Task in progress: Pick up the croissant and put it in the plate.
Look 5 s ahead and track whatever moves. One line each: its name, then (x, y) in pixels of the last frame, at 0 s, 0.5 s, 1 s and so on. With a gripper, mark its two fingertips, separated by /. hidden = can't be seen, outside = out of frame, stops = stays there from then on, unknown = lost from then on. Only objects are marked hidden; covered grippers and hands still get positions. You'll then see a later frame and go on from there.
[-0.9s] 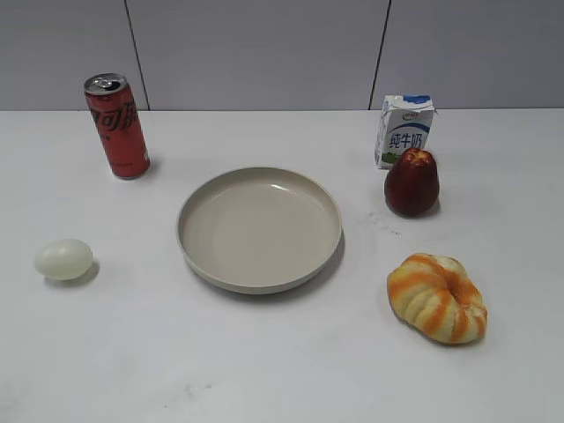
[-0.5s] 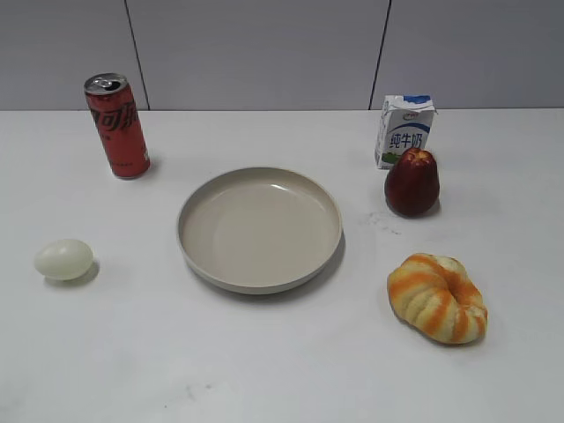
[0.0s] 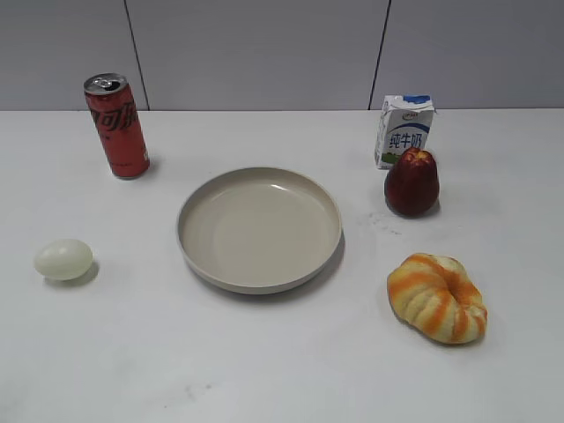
orange striped croissant: (437, 298) (438, 299) (439, 301) (440, 303) (445, 276) (415, 175) (279, 163) (260, 215) (261, 239) stops
robot's right gripper: outside (504, 233)/(548, 219) (389, 307)/(434, 301) (420, 306)/(438, 303) (445, 289)/(450, 287) (424, 152)/(429, 150) (269, 176)/(271, 171) (264, 223)/(273, 185) (317, 159)/(350, 127) (526, 72)/outside outside

